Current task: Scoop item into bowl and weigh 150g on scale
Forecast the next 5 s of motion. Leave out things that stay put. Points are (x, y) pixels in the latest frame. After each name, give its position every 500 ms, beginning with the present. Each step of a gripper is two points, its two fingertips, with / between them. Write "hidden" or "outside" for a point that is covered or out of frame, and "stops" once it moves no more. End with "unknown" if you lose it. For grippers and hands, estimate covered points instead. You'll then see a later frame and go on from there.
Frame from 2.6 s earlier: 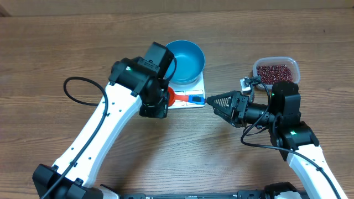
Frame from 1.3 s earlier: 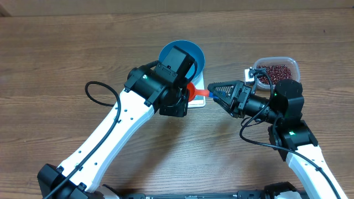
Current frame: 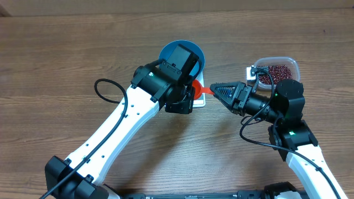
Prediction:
red scoop with blue handle: (208, 90) (208, 90) (209, 91) (210, 91) (210, 91) (210, 91) (210, 92) (213, 94) (215, 106) (214, 117) (212, 119)
robot's left gripper: (191, 100)/(191, 99) (191, 100)/(191, 99) (193, 101)/(193, 101) (193, 101)/(193, 101) (193, 101)/(193, 101) (193, 102)/(193, 100) (192, 107)/(194, 95) (193, 111)/(197, 95) (189, 110)/(197, 98) (183, 108)/(201, 98) (178, 105)/(199, 99)
robot's right gripper: (212, 88)/(214, 92) (211, 90)/(214, 94) (211, 91)/(213, 94) (212, 92)/(213, 94) (212, 93)/(212, 93) (212, 94)/(212, 94) (212, 94)/(212, 94) (215, 97)/(215, 97) (217, 106)/(217, 106) (216, 120)/(216, 120) (215, 120)/(215, 120)

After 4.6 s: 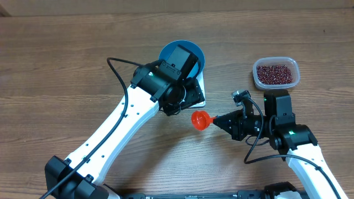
red scoop with blue handle: (213, 120) (212, 118) (216, 112) (228, 116) (238, 116) (249, 117) stops
robot's left gripper: (181, 106)/(200, 98) (178, 105)/(199, 100) (176, 103)/(198, 100) (185, 99)/(185, 99) (184, 97)/(184, 97) (185, 92)/(185, 92) (192, 99)/(192, 99) (190, 101)/(190, 101) (188, 99)/(188, 99) (187, 100)/(188, 100) (187, 97)/(187, 97)
robot's right gripper: (215, 121)/(215, 121) (215, 119)/(215, 119) (220, 113)/(220, 113) (233, 116)/(233, 116) (238, 113)/(238, 113) (257, 117)/(257, 117) (255, 115)/(255, 115) stops

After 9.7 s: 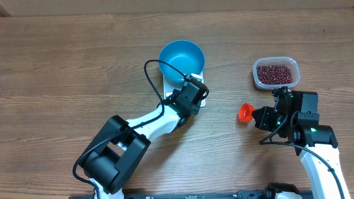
robot's left gripper: (188, 95)/(188, 95) (188, 95)/(188, 95) (188, 96)/(188, 96) (184, 102)/(184, 102) (160, 101)/(187, 112) (148, 102)/(178, 113) (138, 104)/(169, 116) (147, 105)/(175, 118) (149, 103)/(177, 116) stops

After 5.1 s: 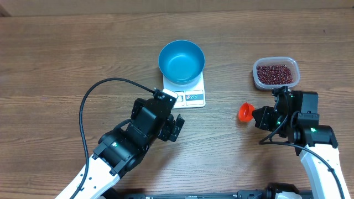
red scoop with blue handle: (249, 113) (249, 113) (249, 113) (249, 113) (249, 113) (249, 113) (248, 113) (247, 112) (254, 104) hidden hidden
robot's right gripper: (255, 114)/(255, 114) (255, 114)/(255, 114) (255, 113)/(255, 113) (255, 114)/(255, 114) (255, 114)/(255, 114) (255, 114)/(255, 114) (255, 114)/(255, 114) (251, 114)/(251, 114) (275, 92)/(275, 92) (289, 72)/(289, 72) (294, 60)/(294, 60)

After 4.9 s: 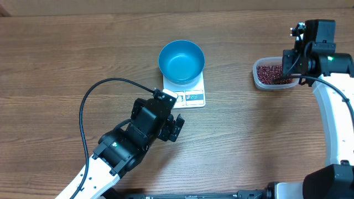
robot's right gripper: (294, 60)/(294, 60) (288, 65)/(288, 65) (283, 73)/(283, 73) (274, 75)/(274, 75) (268, 76)/(268, 76) (269, 75)/(269, 75) (276, 75)/(276, 75) (273, 73)/(273, 73) (275, 73)/(275, 73) (279, 75)/(279, 75) (287, 78)/(287, 78)

